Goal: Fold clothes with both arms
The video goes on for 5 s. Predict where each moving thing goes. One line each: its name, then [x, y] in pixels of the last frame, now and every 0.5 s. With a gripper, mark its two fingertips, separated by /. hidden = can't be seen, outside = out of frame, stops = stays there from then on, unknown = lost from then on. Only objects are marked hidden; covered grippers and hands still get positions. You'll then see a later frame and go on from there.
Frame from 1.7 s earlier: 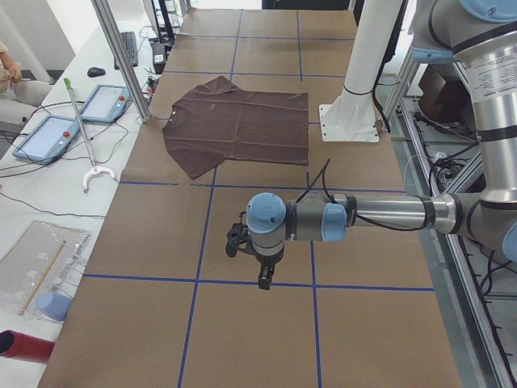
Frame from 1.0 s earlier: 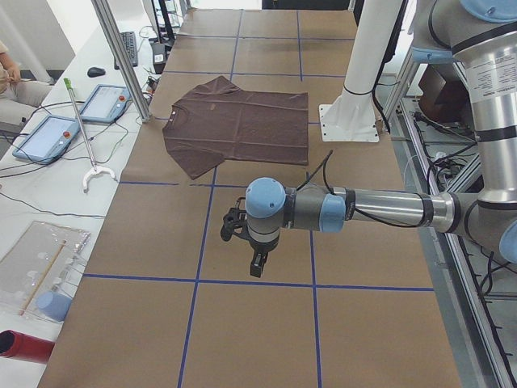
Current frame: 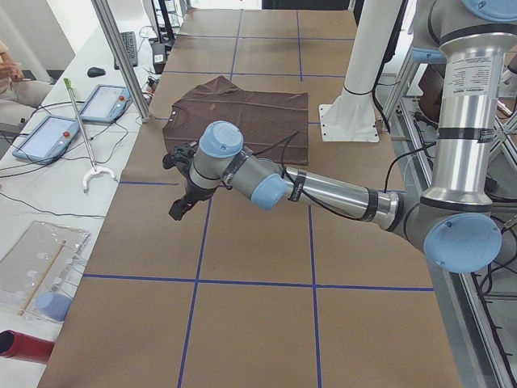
robot's left gripper: [178, 217]/[200, 199] [172, 199]/[194, 183] [175, 189]/[196, 173] stops
robot's right gripper: [240, 3]/outside [220, 27]/[220, 22] [210, 61]/[212, 56] [215, 75]/[217, 70] [217, 79]/[219, 74] [219, 80]/[220, 75] [219, 81]/[220, 76] [219, 80]/[219, 80] [216, 78]/[216, 78] [211, 89]/[211, 89] [210, 95]/[210, 95]

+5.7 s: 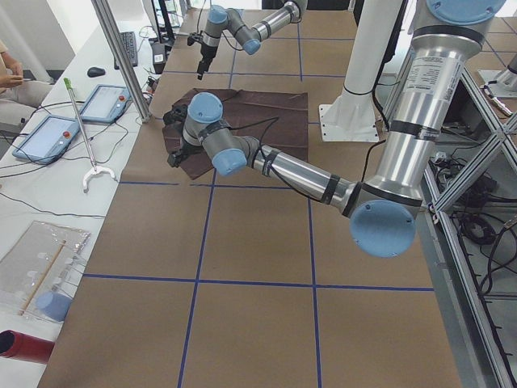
robot's left gripper: [176, 165]/[197, 152] [184, 160]/[196, 144] [187, 167]/[192, 152] [190, 175]/[192, 164] [192, 178]/[194, 168] [192, 179]/[194, 169] [192, 180]/[194, 171] [193, 180]/[195, 172] [194, 175]/[194, 174] [193, 161]/[193, 161] [196, 138]/[196, 137]
robot's right gripper: [200, 80]/[206, 73] [201, 48]/[204, 42] [212, 33]/[212, 27] stops

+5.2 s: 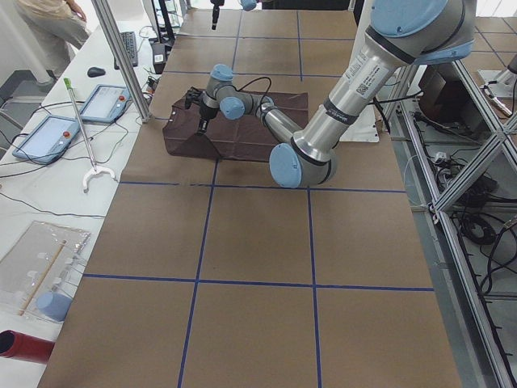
robot's left gripper: [199, 135]/[199, 135] [200, 135]/[200, 135] [203, 129]/[207, 120] [218, 125]/[224, 111] [245, 133]/[250, 118] [281, 149]/[281, 140] [299, 162]/[298, 154] [304, 164]/[303, 156] [305, 165]/[305, 157] [305, 163]/[305, 160] [305, 159]/[305, 158]
robot's right gripper: [214, 31]/[215, 25] [214, 32]/[215, 25] [217, 37]/[218, 32] [243, 59]/[247, 54] [280, 78]/[285, 72] [292, 82]/[297, 77] stops

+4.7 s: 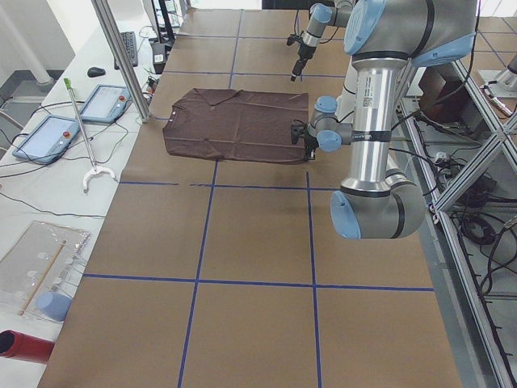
brown T-shirt: [237, 126] [236, 126] [236, 125] [236, 124] [236, 124] [236, 124] [240, 122] [245, 121] [253, 121] [248, 124] [242, 127]
robot's left gripper: [305, 161]/[305, 160] [305, 156]/[305, 155] [306, 151]/[306, 151] [306, 150]/[306, 149] [306, 149]/[306, 149] [306, 149]/[306, 148] [307, 142]/[307, 142] [322, 106]/[322, 106] [314, 96]/[314, 96] [272, 106]/[272, 106] [239, 121]/[239, 121]
robot's right gripper: [292, 82]/[297, 77] [296, 88]/[300, 83] [302, 94]/[305, 90] [304, 96]/[306, 91] [304, 97]/[306, 93] [304, 96]/[305, 95] [303, 91]/[303, 91] [310, 64]/[310, 64] [306, 53]/[307, 53] [273, 55]/[274, 55] [244, 64]/[244, 64]

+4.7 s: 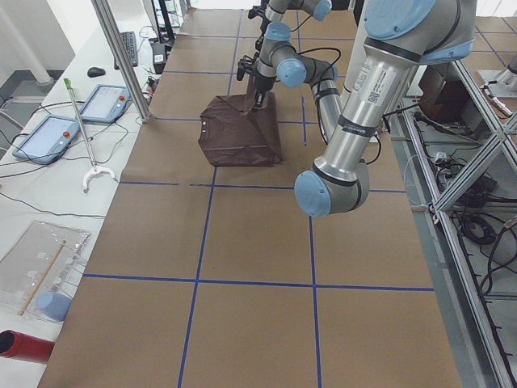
brown T-shirt: [243, 126] [241, 128] [239, 129] [238, 129] [238, 129] [238, 129] [238, 129] [238, 129] [238, 129] [233, 135] [226, 140]
robot's left gripper: [255, 111]/[255, 111] [227, 132]/[227, 132] [214, 148]/[214, 147] [212, 152]/[212, 152] [213, 155]/[216, 148] [238, 160]/[242, 145] [261, 162]/[261, 150] [267, 163]/[267, 152] [268, 161]/[268, 156] [262, 160]/[262, 160] [218, 175]/[218, 175]
robot's right gripper: [257, 58]/[257, 58] [236, 73]/[236, 73] [227, 83]/[227, 83] [225, 84]/[225, 84] [223, 85]/[225, 81] [221, 82]/[227, 74] stops

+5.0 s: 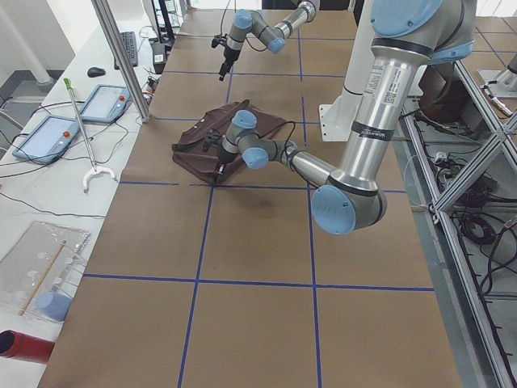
brown T-shirt: [226, 141] [218, 144] [210, 147] [202, 150] [202, 150] [202, 150] [202, 150] [202, 150] [208, 145] [222, 135] [236, 125]
robot's left gripper: [215, 176]/[216, 175] [162, 172]/[162, 171] [156, 173]/[159, 168] [162, 171]/[172, 158] [164, 170]/[175, 157] [167, 171]/[176, 157] [167, 172]/[176, 158] [167, 172]/[176, 158] [170, 168]/[180, 154] [175, 165]/[184, 151] [178, 163]/[187, 149]
robot's right gripper: [222, 81]/[227, 74] [221, 80]/[227, 73] [222, 81]/[228, 74] [219, 93]/[226, 86] [216, 113]/[223, 107] [220, 119]/[226, 113] [221, 120]/[226, 115] [223, 118]/[223, 118] [232, 112]/[232, 112] [258, 101]/[258, 101] [265, 95]/[266, 95]

